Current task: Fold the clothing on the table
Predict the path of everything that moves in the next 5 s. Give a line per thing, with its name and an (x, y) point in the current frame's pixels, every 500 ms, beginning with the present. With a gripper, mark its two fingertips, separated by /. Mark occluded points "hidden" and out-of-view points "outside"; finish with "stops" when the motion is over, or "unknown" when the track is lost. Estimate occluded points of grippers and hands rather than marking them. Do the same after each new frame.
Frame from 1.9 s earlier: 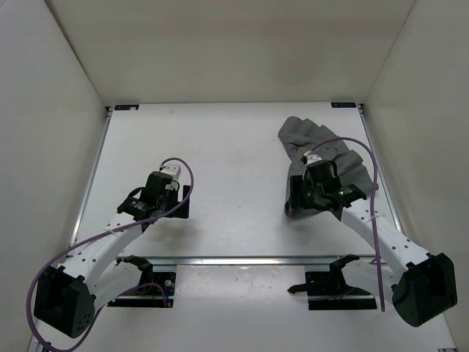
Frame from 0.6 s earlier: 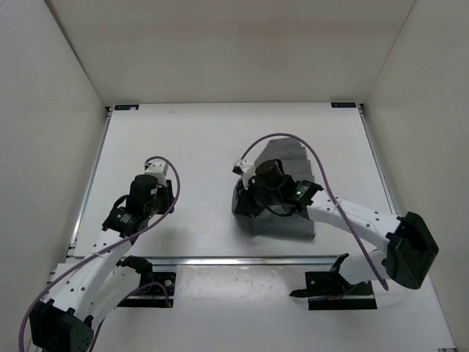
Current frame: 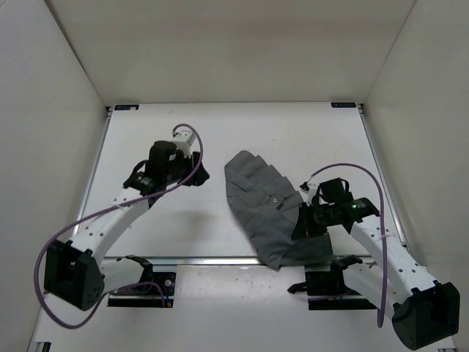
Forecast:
gray pleated skirt: (273, 214) (273, 214) (273, 214) (273, 215) (267, 214) (255, 212) (254, 212) (254, 212) (255, 213) (256, 213) (253, 202)
robot's left gripper: (199, 173)/(210, 175) (247, 168)/(259, 174) (259, 186)/(270, 195) (260, 196)/(260, 196) (206, 185)/(207, 185) (209, 172)/(218, 173) (218, 171)/(229, 174) (217, 173)/(229, 176) (222, 177)/(232, 180) (225, 179)/(231, 181) (226, 182)/(226, 182)
robot's right gripper: (293, 237)/(295, 237) (297, 241)/(299, 241) (297, 241)/(299, 241) (295, 240)/(297, 240) (291, 226)/(293, 226) (291, 226)/(293, 226) stops

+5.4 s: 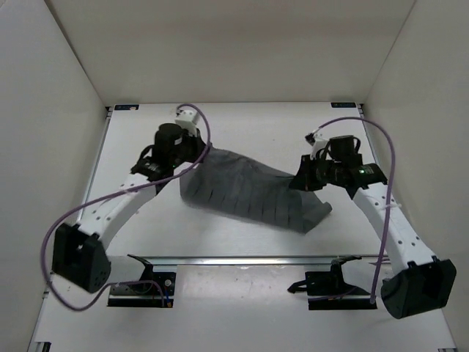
gray pleated skirt: (249, 188) (231, 164) (238, 155) (239, 136) (243, 178) (253, 199) (258, 188) (261, 189) (261, 189) (261, 189) (257, 191)
robot's left gripper: (209, 148)/(209, 148) (170, 133)/(170, 133) (176, 119)/(176, 119) (179, 93)/(179, 93) (183, 183)/(183, 183) (194, 171)/(194, 171) (204, 157)/(214, 155) (190, 155)/(201, 153) (186, 181)/(199, 178) (196, 183)/(196, 183) (192, 194)/(192, 194)
robot's right gripper: (290, 186)/(292, 186) (298, 162)/(299, 161) (283, 130)/(284, 129) (297, 98)/(299, 97) (282, 216)/(283, 215) (292, 192)/(294, 192) (294, 175)/(300, 177) (301, 159)/(314, 162) (319, 186)/(333, 192) (319, 195)/(333, 202) (316, 199)/(330, 207)

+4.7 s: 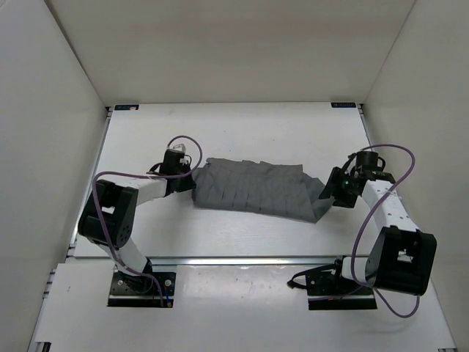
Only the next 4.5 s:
gray pleated skirt: (261, 189) (256, 191) (254, 191) (250, 191) (241, 192) (233, 193) (226, 194) stops
robot's left gripper: (194, 185)/(194, 185) (191, 200)/(191, 200) (190, 197)/(190, 197) (192, 196)/(192, 196) (193, 196)/(193, 196) (195, 197)/(195, 197) (194, 198)/(194, 198) (191, 199)/(191, 199) (172, 188)/(180, 184) (164, 194)/(184, 186)
robot's right gripper: (321, 197)/(334, 203) (315, 200)/(330, 208) (315, 196)/(319, 197) (298, 173)/(299, 173) (231, 167)/(232, 166) (198, 189)/(199, 189) (197, 197)/(198, 197) (195, 212)/(197, 212) (190, 203)/(198, 202) (218, 181)/(232, 178)

